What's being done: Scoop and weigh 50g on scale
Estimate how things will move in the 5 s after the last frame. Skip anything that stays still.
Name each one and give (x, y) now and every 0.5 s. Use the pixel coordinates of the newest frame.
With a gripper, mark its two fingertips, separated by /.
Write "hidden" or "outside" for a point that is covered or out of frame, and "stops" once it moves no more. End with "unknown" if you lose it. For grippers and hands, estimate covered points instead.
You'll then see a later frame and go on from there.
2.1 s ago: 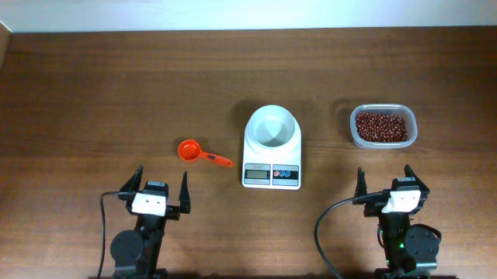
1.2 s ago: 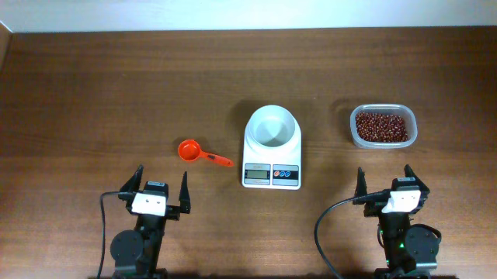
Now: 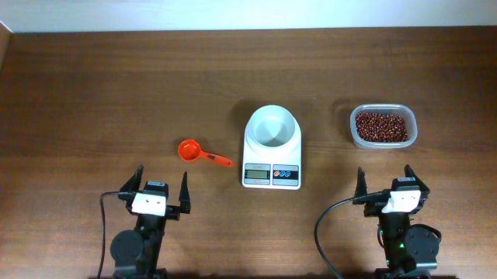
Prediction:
robot's left gripper: (143, 167)/(185, 173) (143, 167)/(185, 173) (143, 167)/(185, 173) (143, 167)/(185, 173) (143, 167)/(185, 173) (143, 167)/(184, 173) (142, 167)/(184, 172) (126, 167)/(171, 166) (135, 163)/(171, 143) (155, 167)/(170, 143) (183, 167)/(192, 151)
robot's right gripper: (361, 168)/(405, 166) (363, 168)/(407, 166) (360, 167)/(398, 168) (333, 180)/(358, 171) (316, 205)/(326, 190) (329, 186)/(343, 185) (350, 165)/(377, 178) (344, 150)/(371, 160) (343, 150)/(369, 161) (339, 147)/(366, 161) (334, 153)/(361, 170)

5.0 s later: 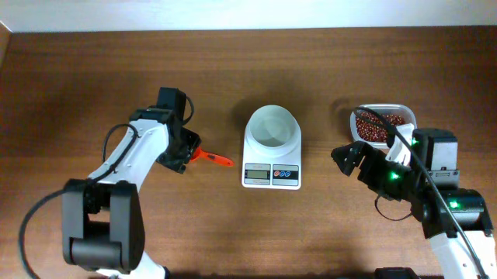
red measuring scoop: (200, 153) (202, 149) (203, 136) (203, 153) (215, 164) (222, 170) (222, 170) (222, 170) (265, 171) (307, 169) (348, 154)
robot's left gripper: (183, 167)/(192, 151) (185, 157)/(185, 157) (185, 139)/(185, 139) (181, 169)/(181, 169) (198, 177)/(198, 177) (202, 181)/(202, 181) (202, 181)/(202, 181) (204, 182)/(204, 182) (198, 195)/(206, 172) (193, 170)/(196, 165) (220, 162)/(220, 162)
robot's right gripper: (334, 153)/(361, 170) (334, 154)/(361, 171) (319, 169)/(343, 175) (294, 175)/(309, 161) (233, 179)/(248, 172) (233, 173)/(240, 171) (233, 173)/(237, 172) (234, 173)/(236, 173) (242, 177)/(243, 177) (329, 180)/(329, 180) (365, 173)/(365, 173)

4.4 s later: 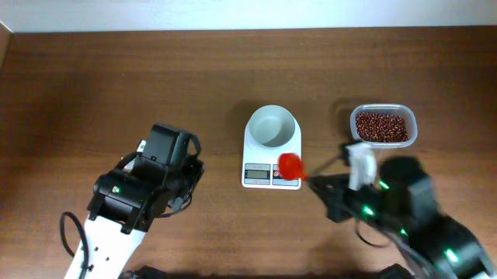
red measuring scoop: (299, 172) (340, 157) (380, 142) (405, 133) (407, 133) (407, 133) (407, 133) (407, 133) (400, 123) (391, 111) (382, 99)
robot's left gripper: (191, 178)/(196, 170) (210, 160)/(210, 160) (267, 168)/(267, 168) (278, 175)/(278, 175) (278, 174)/(278, 174) (279, 172)/(279, 172) (279, 172)/(279, 172) (276, 176)/(276, 176) (217, 162)/(258, 157) (192, 149)/(233, 171) (184, 151)/(215, 187)
robot's right gripper: (311, 181)/(311, 181) (362, 176)/(362, 176) (393, 157)/(393, 157) (407, 155)/(407, 155) (408, 155)/(408, 155) (408, 155)/(408, 155) (408, 155)/(408, 155) (408, 155)/(408, 155) (411, 148)/(411, 148) (390, 106)/(390, 106) (379, 113)/(379, 113)

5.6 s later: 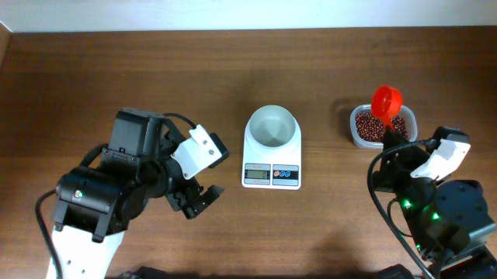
red measuring scoop: (387, 112) (372, 115) (368, 119) (363, 134) (359, 144) (359, 144) (359, 144) (365, 144) (391, 142) hidden hidden
robot's left gripper: (196, 151)/(222, 190) (196, 148)/(222, 188) (198, 152)/(221, 190) (189, 147)/(213, 184) (193, 152)/(215, 191) (189, 157)/(209, 194) (194, 153)/(214, 191) stops
robot's right gripper: (388, 133)/(389, 133) (376, 136)/(376, 136) (373, 139)/(373, 139) (369, 156)/(369, 156) (365, 160)/(365, 160) (365, 160)/(365, 160) (365, 160)/(365, 160) (367, 159)/(367, 159) (397, 151)/(397, 151) (402, 123)/(402, 123) (398, 125)/(398, 125)

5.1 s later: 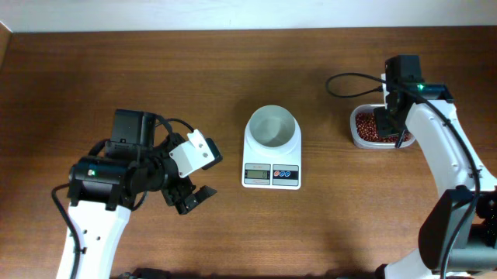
red measuring scoop: hidden hidden (395, 133) (393, 133) (397, 133) (398, 132) (404, 131) (393, 126) (354, 122) (312, 122) (290, 125)
robot's right gripper: (399, 125)/(399, 125) (399, 136)/(399, 136) (398, 139)/(398, 139) (399, 144)/(400, 144) (403, 143)/(403, 143) (405, 143)/(405, 143) (405, 141)/(405, 141) (412, 138)/(412, 138) (362, 132)/(362, 132) (321, 134)/(321, 134) (300, 134)/(301, 134)

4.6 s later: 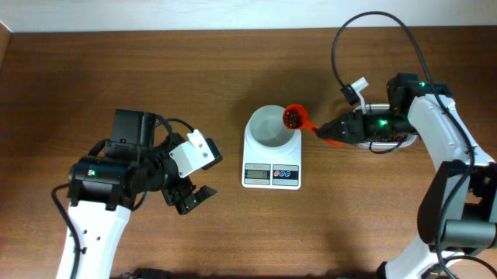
red measuring scoop: (304, 122) (286, 126) (290, 122) (289, 124) (289, 123) (285, 126) (285, 126) (287, 125) (288, 122) (332, 122) (376, 123)
robot's right gripper: (317, 133)/(317, 133) (297, 134)/(297, 134) (301, 130)/(301, 130) (302, 132)/(302, 132) (301, 132)/(301, 132) (298, 133)/(298, 133) (297, 132)/(297, 132) (298, 133)/(298, 133) (299, 131)/(299, 130) (311, 107)/(312, 107) (390, 120)/(391, 120)

